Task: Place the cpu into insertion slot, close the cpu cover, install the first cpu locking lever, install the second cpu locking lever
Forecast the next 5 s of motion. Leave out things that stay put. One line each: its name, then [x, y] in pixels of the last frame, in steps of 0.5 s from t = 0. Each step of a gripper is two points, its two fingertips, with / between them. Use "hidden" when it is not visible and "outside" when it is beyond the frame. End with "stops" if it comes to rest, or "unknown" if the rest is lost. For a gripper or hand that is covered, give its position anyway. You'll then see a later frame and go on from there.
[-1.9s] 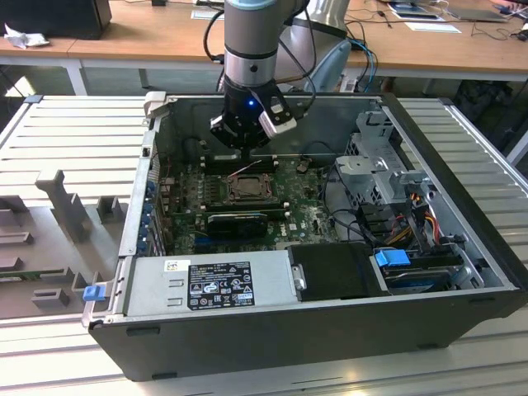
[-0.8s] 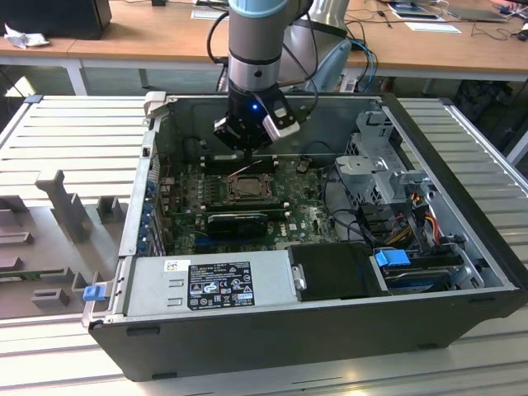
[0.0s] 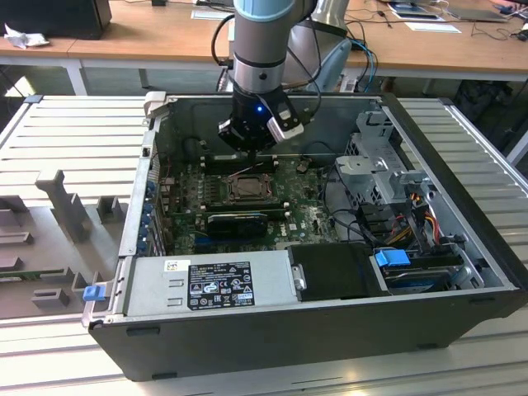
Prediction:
gripper: [251, 164]/[250, 164] [254, 166]/[254, 166] [255, 168]/[255, 168] [256, 170]/[256, 170] [256, 170]/[256, 170] [256, 171]/[256, 171] [256, 172]/[256, 172] [257, 173]/[256, 173] [257, 174]/[256, 174] [257, 172]/[256, 172] [257, 166]/[257, 166]

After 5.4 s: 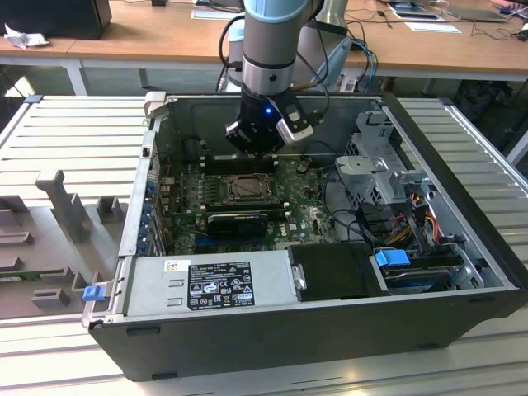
gripper: [257, 167]/[257, 167] [258, 167]/[257, 167] [258, 168]/[257, 168] [258, 170]/[258, 170] [258, 171]/[258, 171] [258, 166]/[258, 166] [259, 162]/[259, 162] [259, 165]/[259, 165] [260, 170]/[260, 170] [261, 175]/[261, 175] [262, 181]/[262, 181]

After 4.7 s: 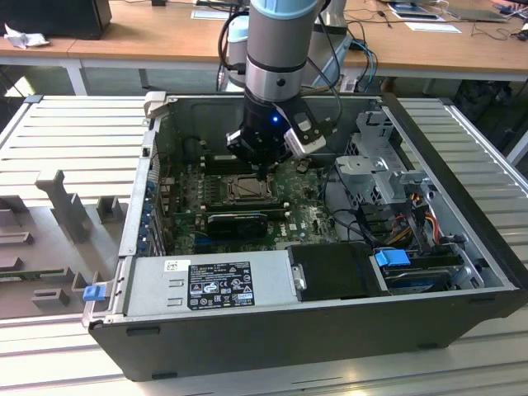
gripper: [261, 177]/[261, 177] [262, 183]/[262, 183] [261, 188]/[261, 188] [261, 189]/[261, 189] [260, 190]/[260, 190] [254, 191]/[254, 191] [246, 193]/[245, 193] [241, 195]/[240, 195] [240, 199]/[240, 199] [237, 201]/[236, 201] [232, 201]/[232, 201]

